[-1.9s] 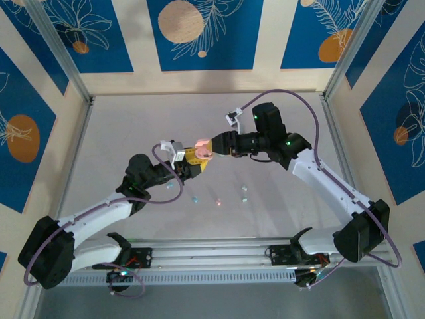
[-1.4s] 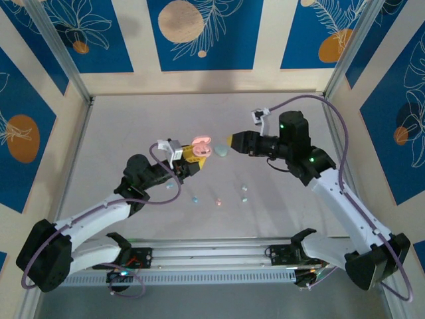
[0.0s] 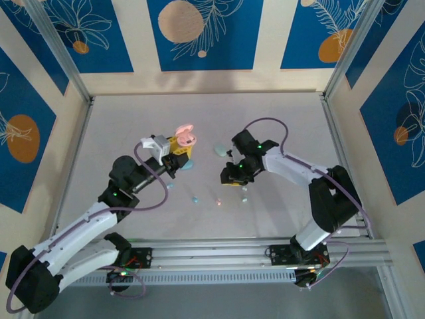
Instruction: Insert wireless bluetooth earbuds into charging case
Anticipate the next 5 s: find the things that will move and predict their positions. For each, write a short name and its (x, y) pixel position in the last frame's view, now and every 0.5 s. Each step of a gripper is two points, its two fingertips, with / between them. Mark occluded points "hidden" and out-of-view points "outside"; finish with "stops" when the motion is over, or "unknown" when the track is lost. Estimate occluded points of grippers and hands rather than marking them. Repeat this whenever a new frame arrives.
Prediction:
pink earbud: (218, 202) (218, 202) hidden hidden (225, 193) (225, 193) (226, 193) (226, 193) (225, 193) stops
robot's right gripper: (228, 179)/(235, 180) (221, 198)/(230, 196) (222, 200)/(232, 197) (230, 196)/(239, 193) (235, 182)/(244, 180) (226, 179)/(236, 179) (223, 183)/(232, 184) (223, 189)/(232, 190) (225, 188)/(234, 188) (225, 186)/(233, 186) (223, 190)/(230, 190)

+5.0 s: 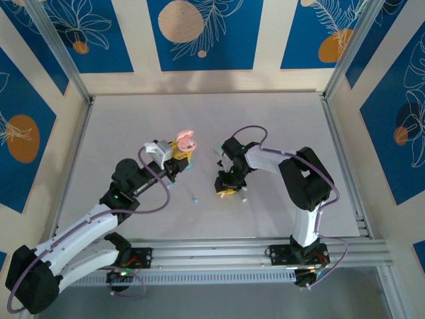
pink charging case: (187, 141) (187, 141) (193, 145) (200, 148) (203, 150) (205, 151) (205, 152) (205, 152) (206, 152) hidden hidden
pink earbud: (222, 195) (222, 195) (224, 176) (222, 154) (208, 155) (205, 155) (204, 155) (204, 154) hidden hidden hidden
robot's left gripper: (184, 144)/(189, 149) (184, 144)/(189, 149) (190, 148)/(195, 152) (199, 151)/(203, 156) (203, 153)/(207, 158) stops
robot's right gripper: (223, 190)/(230, 189) (224, 190)/(229, 189) (228, 170)/(232, 171) (228, 142)/(232, 142) (211, 144)/(215, 145) (208, 147)/(212, 147) (208, 147)/(212, 147) (208, 144)/(213, 144) (207, 146)/(212, 146) (206, 147)/(213, 147) (214, 138)/(224, 138)

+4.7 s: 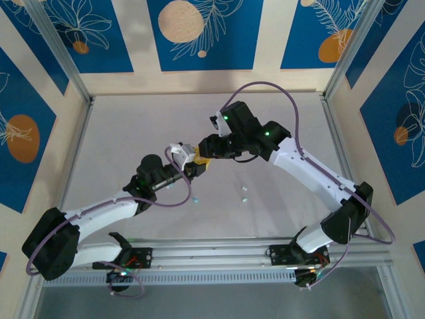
pink charging case: hidden (209, 150) (209, 149) (209, 146) (209, 145) (210, 145) (228, 141) (247, 148) stops
robot's left gripper: (205, 151)/(209, 157) (206, 152)/(210, 157) (207, 148)/(211, 154) (207, 146)/(211, 152) (208, 142)/(212, 148) (209, 143)/(213, 150) (200, 142)/(210, 155) (185, 144)/(200, 152) (181, 150)/(198, 156) (181, 149)/(198, 156) (173, 147)/(191, 153)
robot's right gripper: (205, 146)/(215, 146) (221, 126)/(233, 129) (209, 131)/(221, 134) (211, 139)/(218, 146) (208, 137)/(211, 143) (210, 137)/(211, 141) (236, 130)/(238, 135) (251, 144)/(253, 149) (249, 142)/(253, 148) (255, 142)/(264, 151) (223, 143)/(235, 140)

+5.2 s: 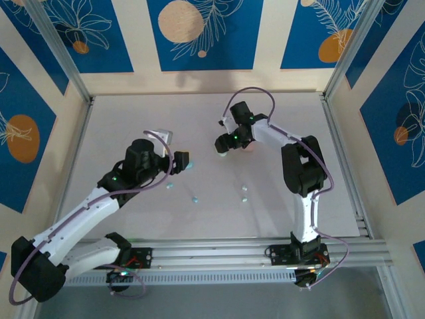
mint green charging case: (220, 150) hidden hidden hidden (213, 151) (213, 152) (213, 149) (213, 145) (214, 139) stops
robot's left gripper: (168, 147)/(186, 151) (167, 149)/(185, 153) (168, 148)/(185, 152) (169, 148)/(184, 151) (175, 143)/(187, 144) (197, 136)/(206, 139) (208, 145)/(213, 147) (206, 144)/(208, 144) (209, 136)/(211, 135) (210, 136)/(211, 135) (206, 137)/(210, 136)
robot's right gripper: (224, 146)/(237, 141) (222, 151)/(233, 145) (221, 152)/(231, 146) (222, 152)/(228, 148) (219, 142)/(226, 135) (215, 152)/(220, 143) (213, 148)/(219, 139) (217, 153)/(225, 139) (219, 147)/(227, 132) (217, 138)/(224, 126) (220, 138)/(225, 129)

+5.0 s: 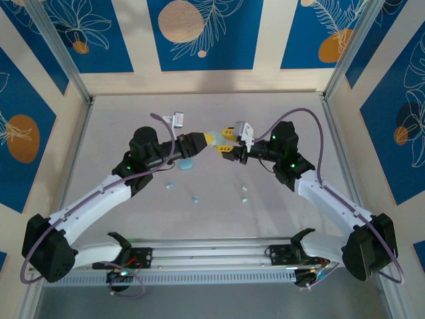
mint green charging case: (216, 140) (215, 147) (213, 149) (212, 149) (212, 149) (212, 148) (212, 148) (212, 147) (212, 146) (211, 142) (209, 142)
robot's left gripper: (207, 137)/(211, 136) (197, 143)/(205, 157) (206, 145)/(211, 157) (209, 146)/(213, 156) (210, 146)/(213, 156) (210, 146)/(213, 156) (210, 147)/(213, 155) (210, 146)/(212, 152) (209, 145)/(212, 151) (209, 144)/(212, 151) (206, 143)/(209, 150)
robot's right gripper: (220, 138)/(224, 129) (218, 145)/(220, 137) (216, 148)/(217, 140) (215, 150)/(216, 141) (214, 149)/(215, 141) (214, 149)/(215, 141) (214, 150)/(215, 140) (216, 148)/(219, 137) (217, 143)/(219, 134) (214, 130)/(219, 125) (225, 126)/(231, 125)

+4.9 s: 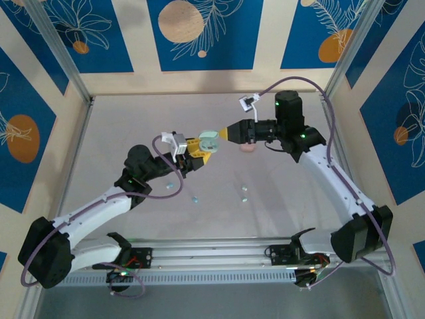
mint green earbud: (244, 188) (244, 188) (244, 188) (245, 188) (245, 189) (245, 189) (245, 189) (245, 188) (236, 169) (228, 158) (227, 155)
robot's right gripper: (221, 127)/(227, 127) (254, 143)/(261, 148) (249, 175)/(258, 178) (247, 179)/(254, 179) (247, 181)/(253, 181) (247, 183)/(253, 183) (247, 183)/(253, 183) (248, 183)/(252, 182) (240, 164)/(243, 165) (226, 149)/(228, 151) (226, 146)/(227, 148)

